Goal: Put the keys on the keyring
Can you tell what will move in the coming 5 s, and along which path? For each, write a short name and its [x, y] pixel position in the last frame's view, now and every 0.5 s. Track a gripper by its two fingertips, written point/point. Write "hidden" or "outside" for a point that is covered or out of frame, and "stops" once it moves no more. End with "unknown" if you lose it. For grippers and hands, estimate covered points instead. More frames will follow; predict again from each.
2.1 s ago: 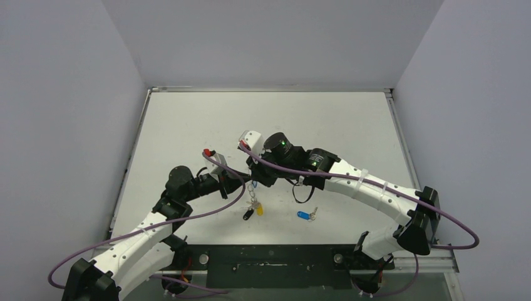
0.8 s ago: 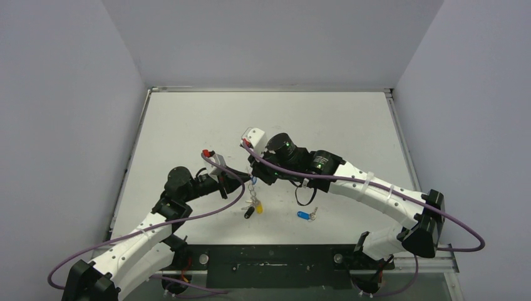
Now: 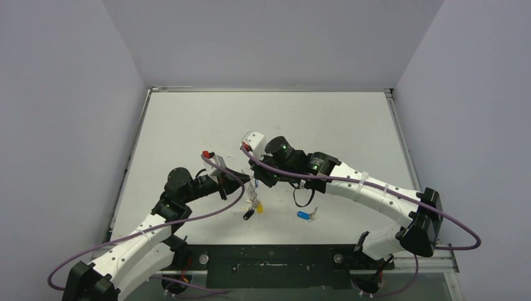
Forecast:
robot's right gripper: [255, 176]/[256, 174] [255, 177]/[256, 176] [253, 179]/[254, 178] [254, 178]/[255, 177] [255, 181]/[256, 180] [253, 183]/[254, 181] [252, 177]/[253, 176] [252, 176]/[253, 175] [252, 179]/[253, 178] [252, 186]/[260, 176] [264, 175]/[277, 161]

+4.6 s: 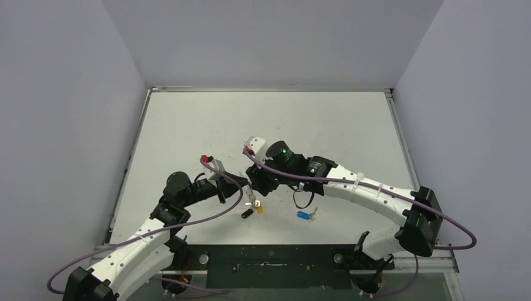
metal keyring plate: [248, 187] [249, 188] [250, 189] [251, 190] [253, 191] [255, 192] [258, 194] [261, 197] [263, 210] stops
key with black tag: [247, 211] [247, 212] [247, 213] [247, 214] [245, 215] [244, 216] [244, 216] [244, 217] [246, 223] stops
robot's left gripper: [248, 180]/[248, 181] [247, 180]/[248, 181] [249, 184]/[250, 186] [250, 185]/[250, 187] [250, 185]/[251, 187] [251, 186]/[251, 188] [250, 183]/[252, 192] [249, 178]/[254, 194] [268, 191]/[269, 204] [274, 195]/[275, 202] [278, 198]/[278, 205]
robot's right gripper: [253, 186]/[261, 176] [266, 175]/[278, 160] [254, 189]/[259, 169] [251, 188]/[252, 176] [252, 190]/[252, 184] [251, 189]/[252, 187] [256, 189]/[256, 187] [273, 194]/[274, 192] [285, 204]/[285, 202] stops

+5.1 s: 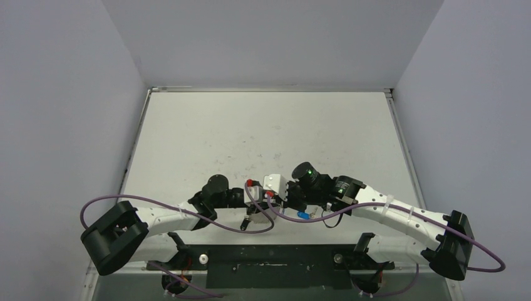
metal keyring plate: [263, 212] [263, 212] [263, 207] [262, 199] [266, 197] [263, 196] [265, 199] [264, 199] [264, 198] [266, 199] [266, 203]
key with black tag: [246, 222] [246, 222] [246, 222] [247, 222] [264, 217] [261, 216] [264, 217] [262, 218] stops
robot's left gripper: [278, 197]/[279, 204] [279, 199]/[279, 203] [278, 198]/[278, 200] [267, 192]/[268, 194] [264, 190]/[265, 192] [263, 190]/[263, 192] [263, 190]/[263, 192] [263, 191]/[264, 193] [263, 191]/[264, 193] [263, 192]/[264, 195] [256, 182]/[261, 196]
robot's right gripper: [282, 205]/[282, 203] [281, 204]/[281, 202] [280, 205]/[281, 196] [273, 197]/[275, 187] [263, 193]/[264, 188] [266, 195]/[266, 186] [268, 189]/[269, 182] [267, 193]/[267, 185] [265, 193]/[265, 188] [266, 194]/[266, 192] [271, 199]/[271, 197]

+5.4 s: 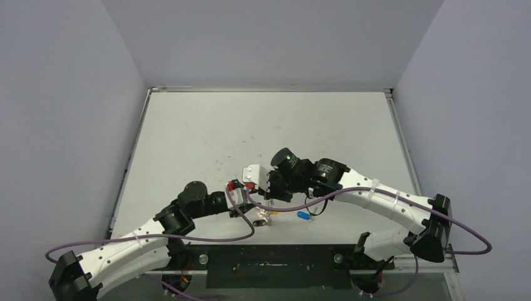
robot's left gripper: [258, 191]/[261, 202] [262, 192]/[264, 197] [265, 195]/[266, 196] [261, 192]/[262, 194] [260, 191]/[261, 193] [260, 193]/[260, 194] [258, 193]/[259, 196] [248, 183]/[255, 197] [253, 191]/[257, 203] [252, 191]/[255, 197] [256, 196]/[257, 199]

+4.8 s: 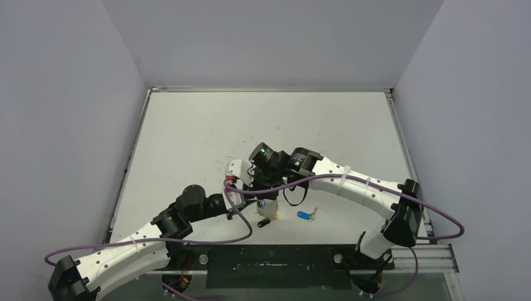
metal keyring plate: [267, 206] [270, 207] [271, 207] [266, 205] [259, 204] [257, 201] stops
key with yellow tag: [275, 216] hidden hidden [275, 215] [261, 218] [254, 218] stops
robot's right gripper: [258, 198]/[259, 196] [260, 197]/[260, 195] [260, 197]/[260, 195] [258, 197]/[260, 185] [262, 192]/[263, 181] [262, 197]/[262, 189] [258, 190]/[258, 185] [259, 192]/[258, 189] [260, 196]/[259, 189] [259, 196]/[258, 190] [260, 196]/[260, 193]

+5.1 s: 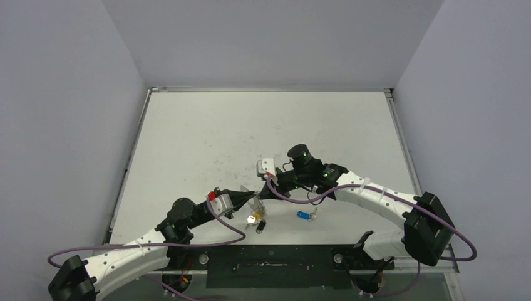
robot's left gripper: [255, 192]/[256, 193] [255, 192]/[256, 193] [255, 191]/[255, 193] [254, 191]/[255, 193] [249, 186]/[254, 198] [242, 187]/[248, 200] [246, 194]/[250, 203] [243, 190]/[246, 194] [244, 191]/[250, 194] [246, 189]/[253, 193] [247, 189]/[255, 194]
robot's right gripper: [261, 197]/[260, 194] [260, 200]/[259, 195] [259, 193]/[259, 183] [254, 193]/[254, 190] [257, 191]/[257, 190] [259, 197]/[258, 195] [255, 196]/[255, 194] stops

